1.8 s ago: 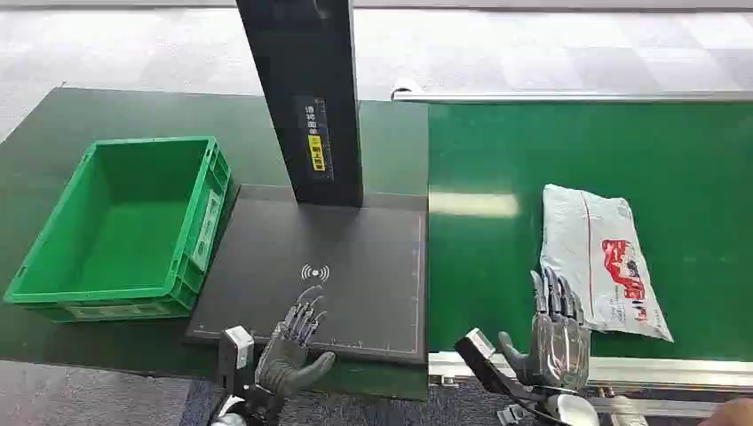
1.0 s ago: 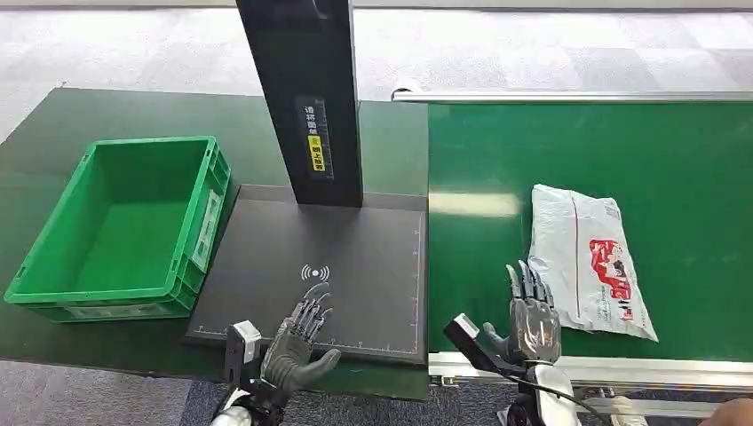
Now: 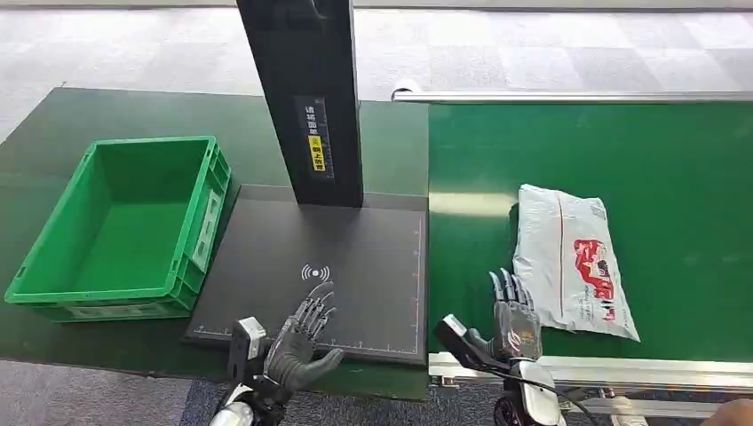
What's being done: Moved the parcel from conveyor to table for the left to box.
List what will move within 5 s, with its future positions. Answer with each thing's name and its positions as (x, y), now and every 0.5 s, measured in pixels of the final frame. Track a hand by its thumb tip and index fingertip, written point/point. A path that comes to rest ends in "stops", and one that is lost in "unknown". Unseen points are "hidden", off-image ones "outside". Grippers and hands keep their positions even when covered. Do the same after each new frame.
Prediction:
white plastic parcel with red print: (568, 261) (560, 261) (552, 261) (544, 261) (535, 261) (527, 261) (520, 261) (511, 261) (503, 260) (496, 260) (488, 260)
right robot hand: (469, 332)/(492, 273) (478, 334)/(502, 278) (487, 336)/(513, 282) (496, 338)/(523, 286) (511, 333)/(531, 300) (515, 332)/(528, 311) (514, 331)/(524, 314) (492, 333)/(514, 289) (480, 335)/(508, 282) (474, 335)/(502, 282) (466, 330)/(491, 277)

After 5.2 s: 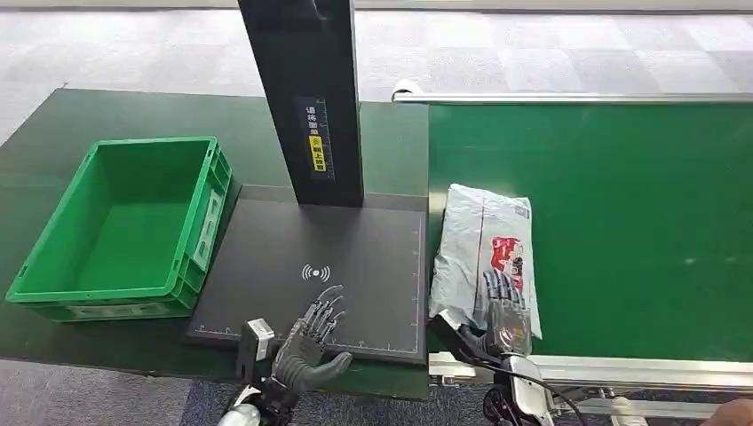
white plastic parcel with red print: (485, 260) (479, 259) (476, 256) (472, 256) (454, 251) (425, 244) (396, 242) (361, 254) (325, 260) (327, 266) (336, 266)
left robot hand: (348, 357)/(342, 287) (352, 359)/(346, 288) (354, 355)/(348, 286) (354, 355)/(348, 286) (322, 338)/(306, 269) (268, 310)/(236, 241) (223, 285)/(178, 217) (219, 275)/(174, 208) (228, 262)/(186, 197) (241, 262)/(205, 199) (244, 276)/(216, 204)
right robot hand: (462, 327)/(486, 273) (458, 325)/(478, 271) (464, 316)/(473, 291) (464, 313)/(469, 292) (453, 291)/(457, 269) (435, 256)/(440, 228) (416, 229)/(419, 196) (382, 232)/(375, 205) (319, 250)/(305, 221) (314, 282)/(313, 199) (338, 266)/(346, 182)

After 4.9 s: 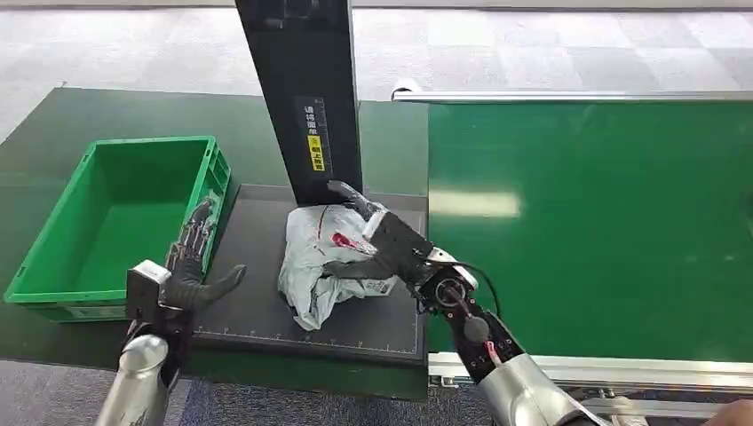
white plastic parcel with red print: (335, 262) (338, 279) (340, 290) (341, 290) (358, 290) (359, 290) (361, 295) (321, 290) (222, 244) (144, 198) (18, 127)
white plastic parcel with red print and QR codes: hidden hidden (748, 202) (747, 209) (746, 217) (744, 222) (741, 228) (738, 233) (736, 238) (733, 242) (730, 247)
left robot hand: (244, 268)/(212, 199) (247, 307)/(231, 225) (249, 330)/(242, 239) (295, 388)/(318, 298) (335, 380)/(360, 294) (342, 374)/(368, 293) (350, 352)/(366, 311) (297, 308)/(300, 275) (207, 226)/(192, 193) (114, 166)/(85, 138) outside
right robot hand: (325, 268)/(329, 185) (392, 257)/(410, 173) (437, 251)/(462, 166) (495, 261)/(538, 186) (533, 266)/(589, 199) (537, 268)/(593, 201) (545, 268)/(605, 204) (554, 276)/(616, 212) (553, 285)/(616, 220) (551, 279)/(614, 214) (521, 264)/(578, 198)

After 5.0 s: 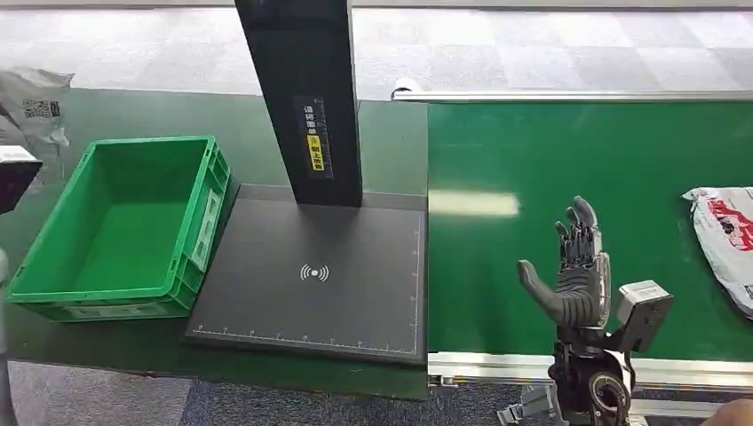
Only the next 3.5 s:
white plastic parcel with red print: (18, 127) (6, 127) (50, 172) (94, 217) (119, 244) stops
white plastic parcel with red print and QR codes: (730, 247) (726, 251) (722, 252) (719, 254) (714, 256) (708, 257) (702, 258) (699, 258)
left robot hand: outside outside outside outside (126, 199)/(68, 128) (166, 248)/(125, 157) (263, 318)/(256, 218) (314, 358)/(327, 264)
right robot hand: (521, 264)/(578, 198) (515, 260)/(569, 195) (517, 261)/(570, 196) (518, 262)/(570, 197) (517, 265)/(569, 200) (508, 275)/(557, 209) (487, 298)/(530, 229) (472, 318)/(511, 248)

